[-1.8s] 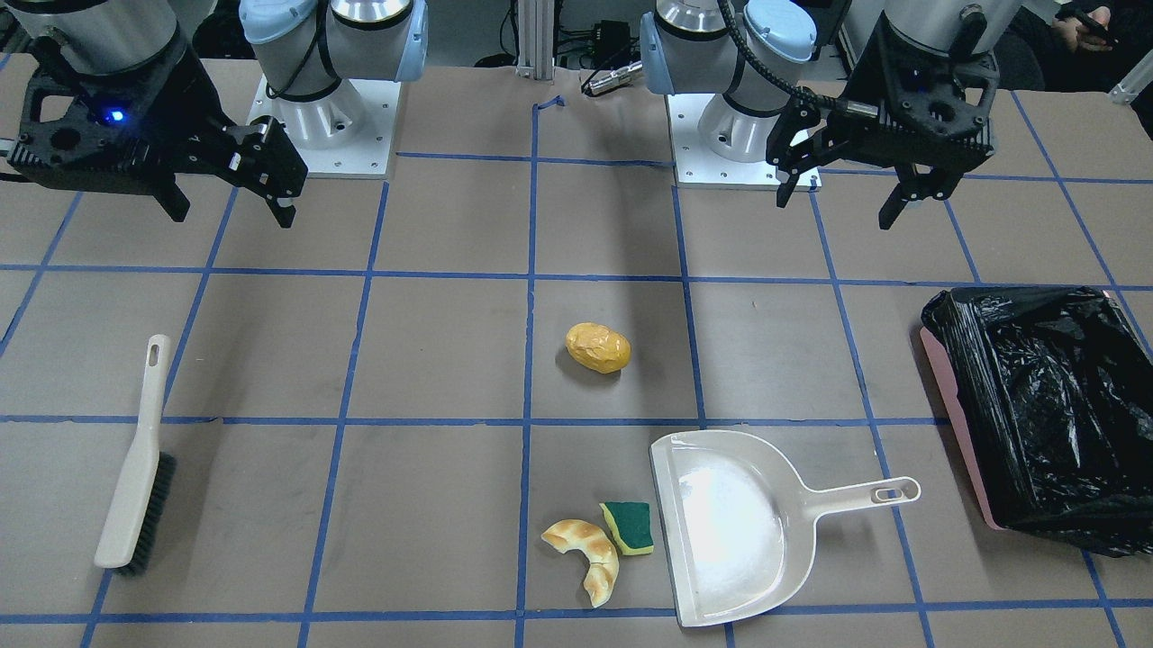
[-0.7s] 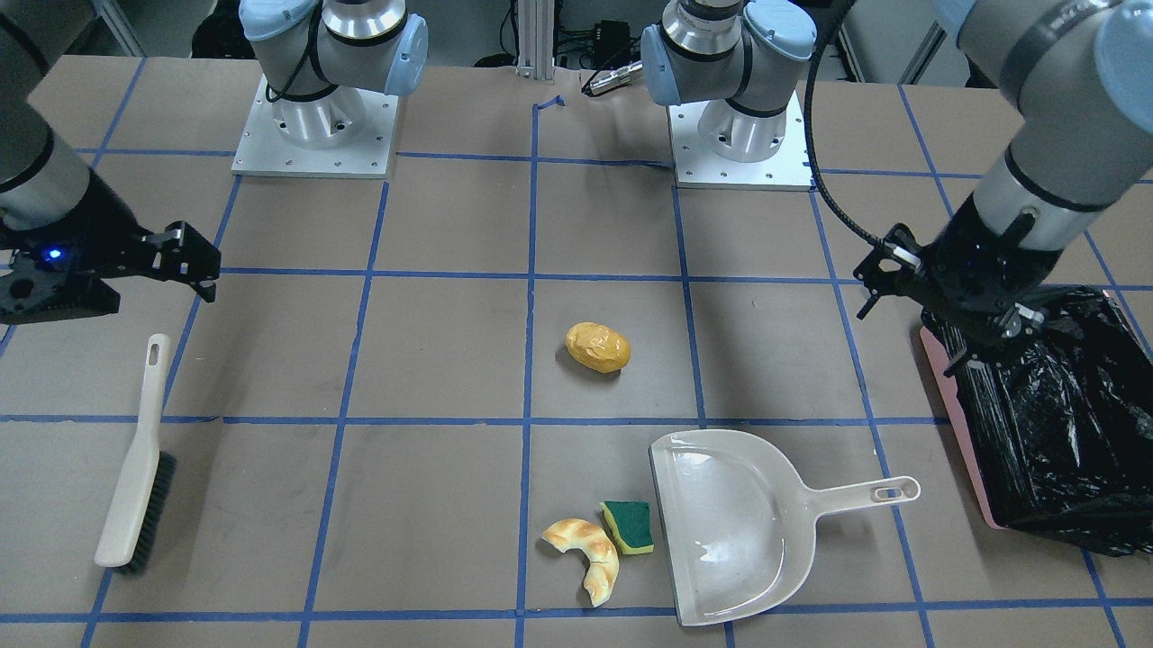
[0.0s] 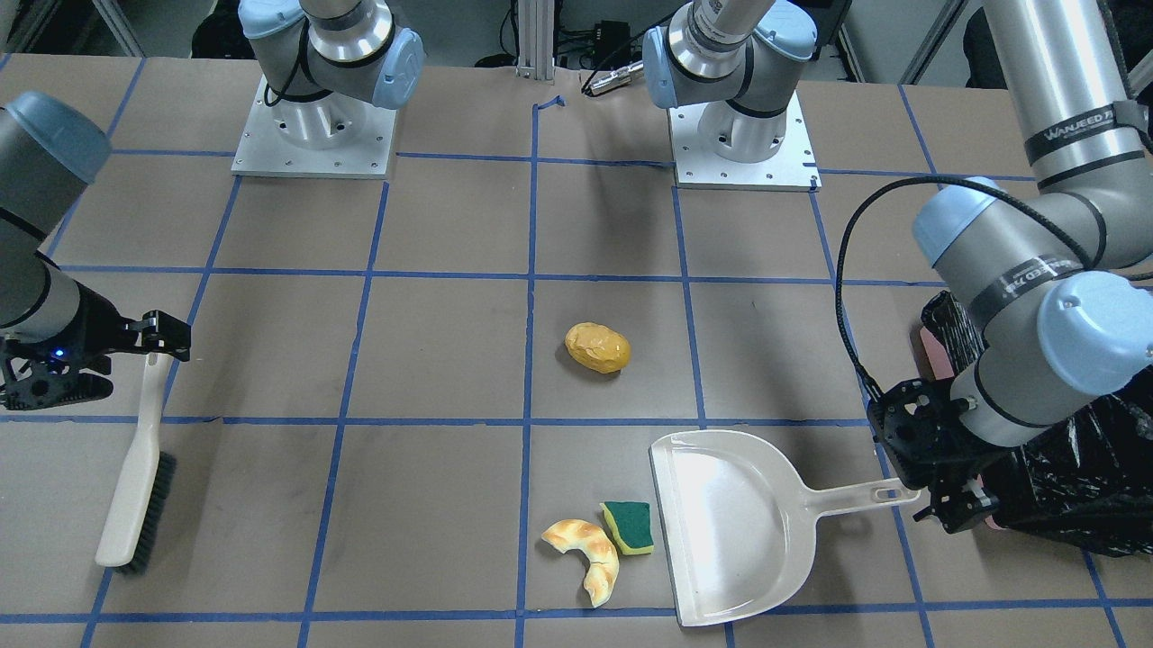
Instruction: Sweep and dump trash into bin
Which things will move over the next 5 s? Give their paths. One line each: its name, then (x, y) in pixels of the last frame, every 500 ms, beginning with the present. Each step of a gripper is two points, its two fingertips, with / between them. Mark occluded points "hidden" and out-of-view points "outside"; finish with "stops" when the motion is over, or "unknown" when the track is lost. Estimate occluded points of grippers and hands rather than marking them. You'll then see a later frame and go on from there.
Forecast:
white hand brush: (137, 463) (137, 463) (136, 461) (136, 460) (184, 460) (318, 463) (450, 473) (571, 461) (689, 445) (635, 379) (558, 308)
white dustpan: (751, 522) (751, 522) (751, 522) (751, 522) (745, 520) (728, 515) (725, 510) (726, 509) (728, 508) (731, 464) (735, 416)
curved croissant: (585, 556) (585, 556) (585, 556) (585, 556) (585, 556) (585, 556) (585, 556) (627, 560) (675, 565) (687, 520) (693, 469)
green and yellow sponge: (627, 527) (627, 527) (627, 527) (627, 527) (625, 527) (620, 527) (617, 524) (670, 518) (733, 510) (743, 468) (746, 420)
robot's left gripper: (916, 513)/(878, 441) (899, 517)/(872, 450) (885, 522)/(865, 459) (878, 516)/(862, 463) (866, 509)/(856, 474) (846, 503)/(839, 478) (844, 499)/(838, 474) (846, 498)/(839, 473) (847, 497)/(841, 472) (867, 477)/(861, 452) (874, 413)/(868, 390)
robot's right gripper: (186, 354)/(114, 366) (200, 354)/(136, 361) (183, 360)/(156, 362) (176, 361)/(155, 362) (196, 349)/(174, 350) (337, 349)/(315, 349) (493, 360)/(473, 362) (612, 356)/(593, 359) (675, 332)/(656, 337) (608, 258)/(587, 259) (558, 193)/(539, 186)

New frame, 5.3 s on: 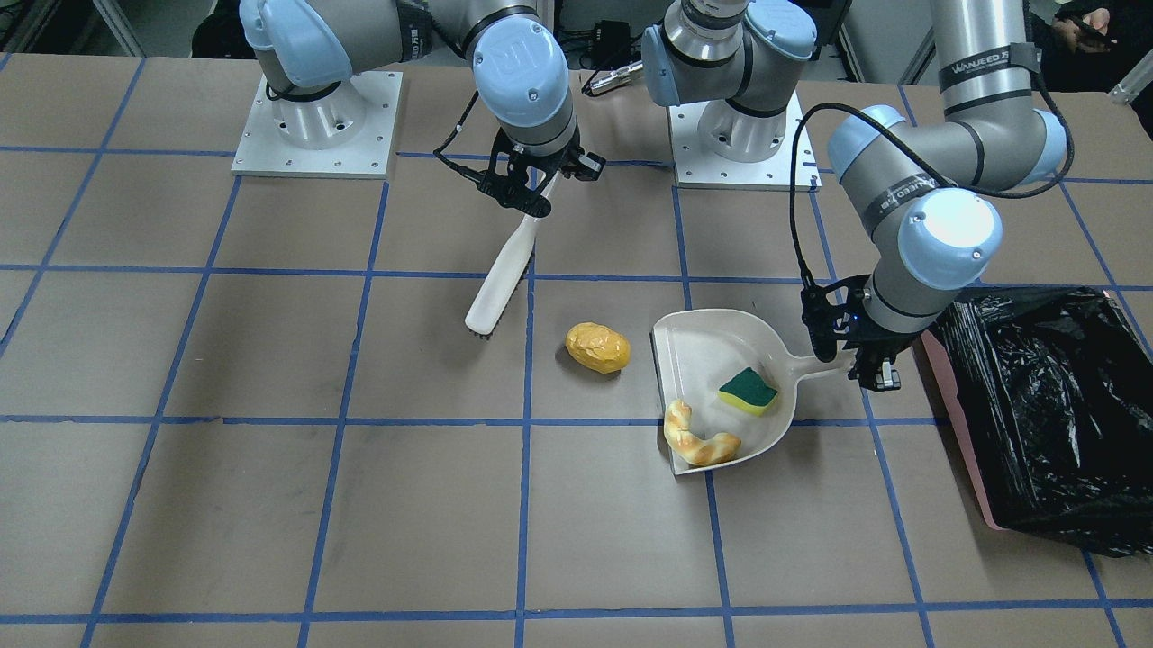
white hand brush: (510, 263) (583, 312) (667, 350) (696, 369) (596, 393) (383, 445) (170, 496) (133, 500) (128, 494) (124, 489) (120, 488)
white dustpan: (737, 385) (721, 365) (721, 363) (725, 368) (748, 369) (812, 375) (876, 381) (952, 366) (1030, 347) (1108, 328) (1122, 331)
yellow-orange potato-shaped lump: (598, 347) (637, 353) (679, 338) (704, 326) (726, 327) (779, 324) (833, 321) (908, 314) (986, 307) (1065, 300) (1025, 353)
curved croissant: (697, 437) (691, 412) (710, 398) (728, 396) (750, 397) (817, 401) (883, 404) (964, 387) (1047, 366) (1130, 345) (1080, 431)
green and yellow sponge: (748, 391) (731, 369) (735, 365) (743, 371) (766, 373) (832, 373) (898, 373) hidden hidden hidden (1146, 335)
robot's left gripper: (851, 376)/(846, 354) (828, 343)/(822, 322) (829, 343)/(823, 323) (841, 348)/(835, 327) (838, 352)/(831, 331) (861, 356)/(851, 336) (989, 340)/(973, 317) (1103, 301)/(1083, 282) outside outside outside
robot's right gripper: (569, 170)/(552, 162) (623, 218)/(606, 213) (708, 254)/(690, 255) (703, 262)/(684, 264) (617, 291)/(596, 291) (401, 335)/(378, 333) (203, 377)/(179, 376) (150, 392)/(127, 392) (154, 386)/(133, 387) (159, 379)/(138, 380) (161, 380)/(136, 380)

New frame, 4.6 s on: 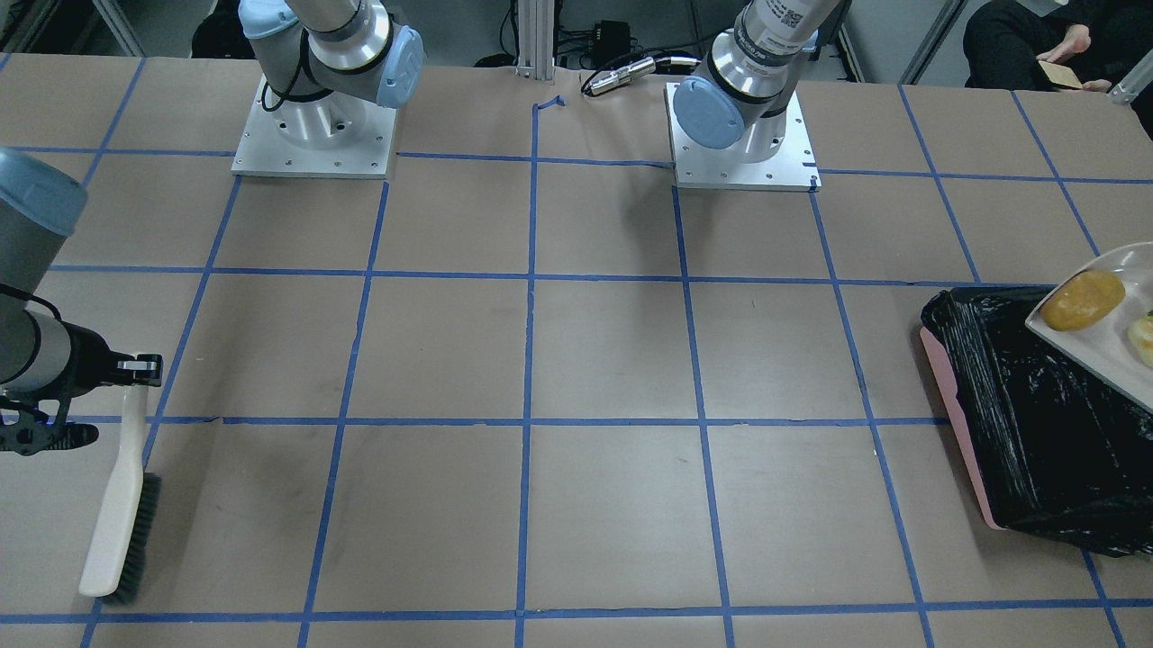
white dustpan: (1126, 324) (1121, 334) (1122, 338) (1123, 342) (1121, 347) (1085, 359) (1049, 371) (1012, 384) (918, 415) (823, 446) (729, 477)
yellow-orange potato-shaped lump: (1083, 299) (1007, 369) (999, 387) (1001, 397) (1002, 407) hidden hidden hidden hidden hidden hidden
curved croissant: (1149, 340) (1059, 458) (1047, 472) stops
green and yellow sponge: hidden (1146, 335) (1114, 360) (1077, 388) (1043, 414) hidden hidden hidden hidden hidden (1034, 419)
robot's left gripper: outside outside outside outside outside outside outside (1091, 388)/(1075, 365) (904, 466)/(893, 440) (838, 491)/(833, 466) (843, 493)/(840, 467)
robot's right gripper: (159, 379)/(138, 379) (167, 380)/(130, 381) (172, 383)/(115, 384) (141, 390)/(61, 395) (117, 320)/(23, 327) (233, 241)/(133, 248) (309, 180)/(208, 185) (317, 175)/(217, 180) stops

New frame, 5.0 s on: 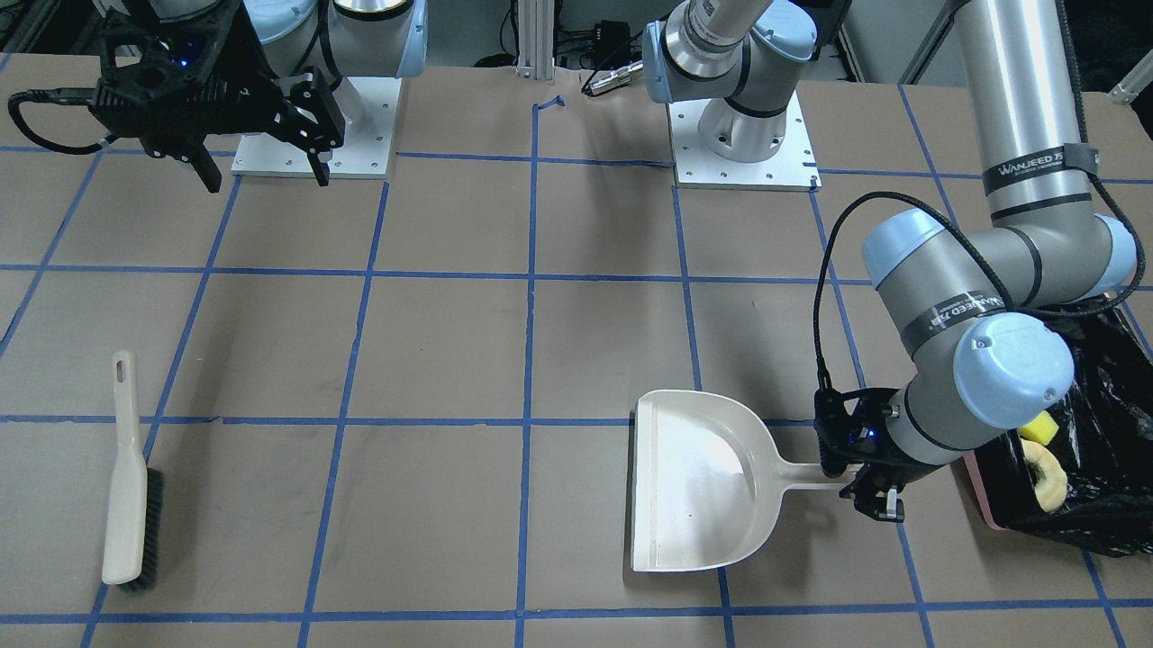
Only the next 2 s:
robot's left gripper: (843, 493)/(840, 468) (849, 499)/(846, 474) (858, 494)/(855, 469) (879, 492)/(864, 440) (866, 445)/(821, 381)

